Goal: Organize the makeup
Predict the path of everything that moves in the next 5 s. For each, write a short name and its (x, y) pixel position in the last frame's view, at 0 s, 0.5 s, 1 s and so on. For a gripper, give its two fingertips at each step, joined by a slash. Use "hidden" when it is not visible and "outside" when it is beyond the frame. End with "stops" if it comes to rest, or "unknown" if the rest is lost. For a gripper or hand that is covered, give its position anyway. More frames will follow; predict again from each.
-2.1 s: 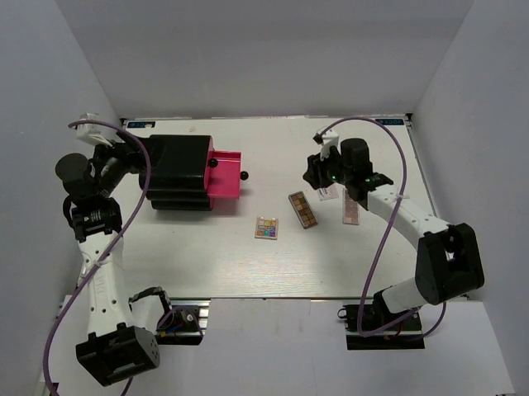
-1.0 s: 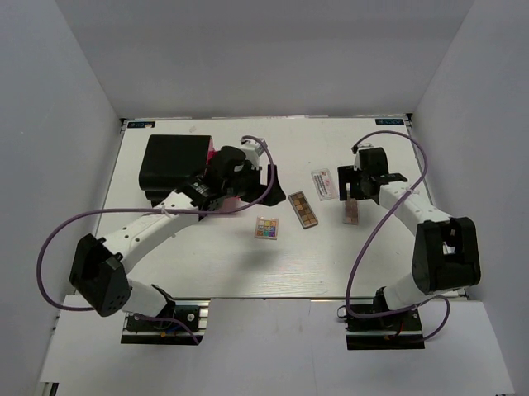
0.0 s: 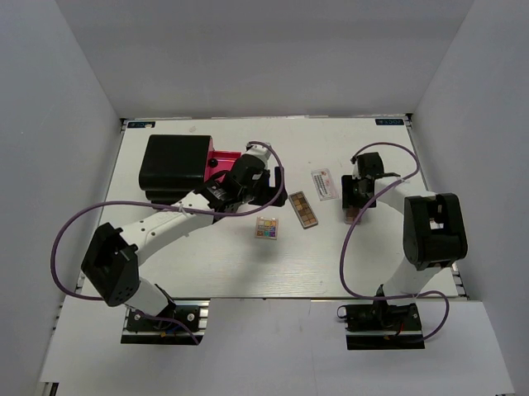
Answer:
long pink eyeshadow palette: (352, 205) (332, 191) (257, 154) (231, 155) (231, 154) (229, 161) (230, 176) stops
robot's left gripper: (260, 192)/(286, 195) (250, 174)/(276, 178) (203, 173)/(232, 173) (189, 183)/(217, 180) (185, 187)/(213, 184) (184, 188)/(212, 184) (187, 188)/(215, 184) (226, 185)/(245, 185) (271, 194)/(288, 195) (289, 209)/(313, 208) (289, 210)/(312, 207)
robot's right gripper: (345, 207)/(359, 207) (323, 193)/(335, 189) (247, 156)/(257, 152) (224, 155)/(237, 154) (222, 158)/(235, 158) (220, 162)/(233, 161) (221, 166)/(236, 166) (228, 155)/(228, 155) (316, 157)/(318, 157) (345, 151)/(360, 151) (354, 152)/(368, 154)

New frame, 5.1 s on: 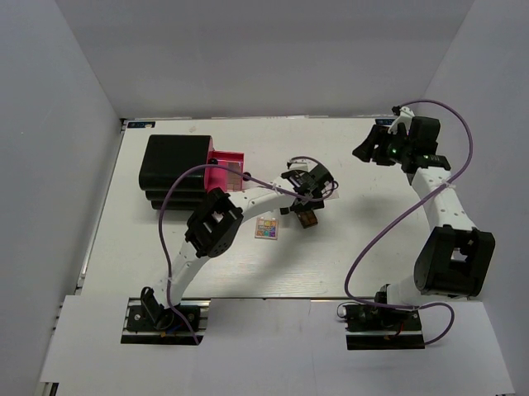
long brown eyeshadow palette: (303, 210) (301, 210) (294, 202) (274, 183) (235, 175) stops
robot's left gripper: (289, 210)/(312, 206) (287, 210)/(308, 208) (282, 212)/(297, 212) (271, 172)/(288, 172) (226, 163)/(243, 162) (219, 161)/(236, 162) (219, 161)/(239, 163) (262, 177)/(267, 178) (254, 229)/(275, 235) (253, 230)/(275, 236) (253, 227)/(278, 232)
robot's right gripper: (354, 152)/(368, 153) (358, 151)/(371, 154) (357, 152)/(369, 155) (355, 154)/(366, 157) (354, 154)/(365, 156) (352, 154)/(364, 156) (352, 154)/(364, 156) (354, 158)/(356, 158) stops

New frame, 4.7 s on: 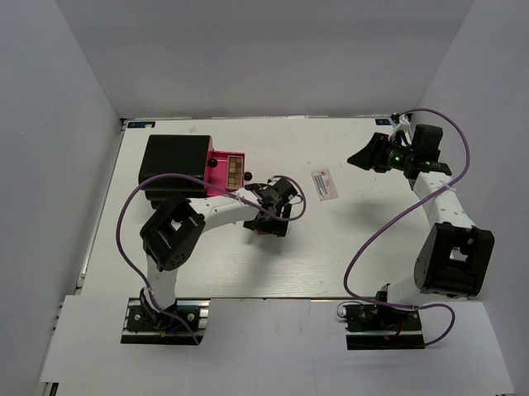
square multicolour palette: (266, 229) (266, 226) hidden hidden hidden hidden hidden hidden (218, 179) stops
robot's left gripper: (254, 228)/(277, 234) (253, 227)/(277, 231) (257, 219)/(279, 224) (254, 176)/(278, 181) (228, 168)/(251, 171) (218, 173)/(241, 175) (214, 174)/(236, 177) (215, 175)/(237, 177) (215, 175)/(240, 178) (231, 165)/(245, 167) (188, 148)/(189, 148)
robot's right gripper: (348, 159)/(357, 160) (348, 159)/(357, 160) (348, 159)/(357, 160) (348, 159)/(357, 160) (348, 159)/(357, 160) (348, 159)/(357, 160) (348, 159)/(357, 160) (348, 159)/(357, 160) (348, 159)/(357, 160) (343, 162)/(349, 162) (286, 164)/(286, 164)

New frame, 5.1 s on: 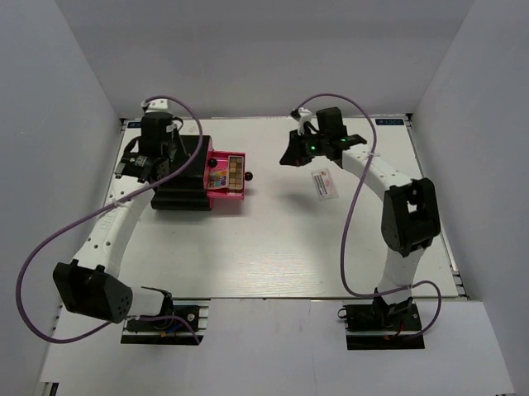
long brown eyeshadow palette: (235, 174) (235, 174) (234, 173) (220, 173) hidden hidden hidden hidden hidden hidden hidden
square multicolour palette: (218, 179) (218, 179) (216, 179) (203, 178) hidden hidden hidden hidden hidden hidden hidden
pink drawer with black knob: (226, 175) (226, 175) (224, 175) (209, 174) (202, 174) (194, 173) stops
robot's left gripper: (177, 150)/(180, 149) (125, 159)/(147, 142) (142, 171)/(160, 153) stops
robot's right gripper: (280, 162)/(280, 162) (257, 168)/(257, 168) (245, 168)/(245, 168) (223, 168)/(223, 168) (211, 168)/(211, 168) (216, 166)/(220, 164) (224, 171)/(234, 166) (223, 188)/(230, 184) (215, 187)/(222, 184) (213, 187)/(216, 186) (219, 187)/(223, 186)

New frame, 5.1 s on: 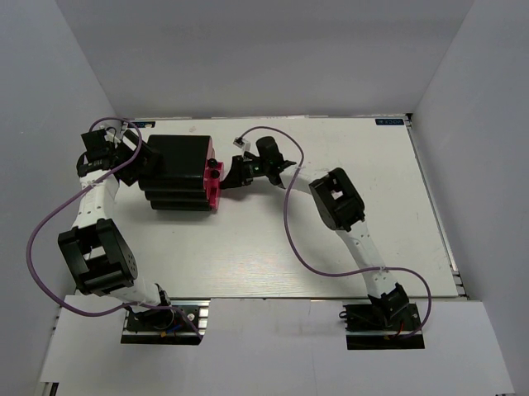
white eyelash packet: hidden (324, 184) (324, 184) (324, 184) (324, 184) (324, 184) (324, 184) (317, 183) (266, 161) (245, 167) (237, 174)
pink drawer with black knob: (206, 186) (224, 186) stops
robot's left gripper: (145, 172)/(160, 154) (144, 173)/(159, 155) (128, 152)/(143, 131) (162, 156)/(165, 153) (187, 191)/(201, 197) (188, 195)/(203, 201) stops
robot's right gripper: (221, 187)/(224, 186) (240, 189)/(243, 188) (244, 182)/(253, 176) (308, 163)/(316, 159) (315, 188)/(336, 180) (319, 185)/(339, 179) (315, 187)/(335, 181) (316, 186)/(331, 182) (258, 164)/(271, 158) (238, 169)/(254, 166) (228, 172)/(246, 170)

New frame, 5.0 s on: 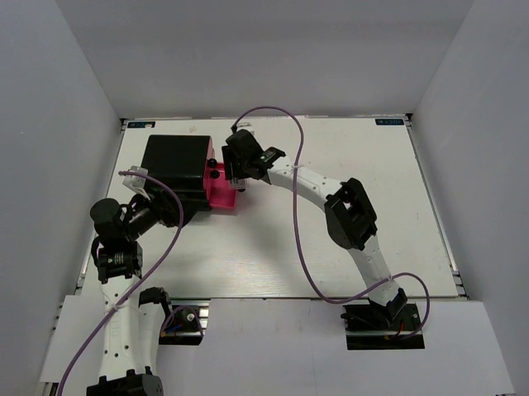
white eyelash packet: (236, 174) (235, 179) (233, 183) (232, 184) (229, 187) (225, 190) (225, 190) (225, 190) (225, 190) (220, 189) (210, 188)
pink drawer with black knob: (223, 186) (223, 186) (223, 186) (223, 186) (224, 186) (224, 186) (224, 186) (224, 186) (224, 186) (218, 186) (207, 186)
robot's left gripper: (186, 196)/(202, 201) (186, 196)/(202, 201) (186, 196)/(202, 201) (185, 196)/(202, 201) (185, 196)/(202, 201) (185, 196)/(202, 201) (184, 191)/(189, 191) (142, 163)/(152, 156) (134, 172)/(153, 159) (138, 171)/(157, 159) (140, 170)/(159, 158)
robot's right gripper: (229, 173)/(246, 170) (225, 179)/(242, 175) (224, 184)/(240, 180) (222, 184)/(239, 180) (219, 186)/(239, 180) (218, 186)/(238, 180) (245, 178)/(245, 178) (257, 180)/(257, 180) (249, 179)/(249, 179) (233, 178)/(233, 178) (221, 179)/(221, 179)

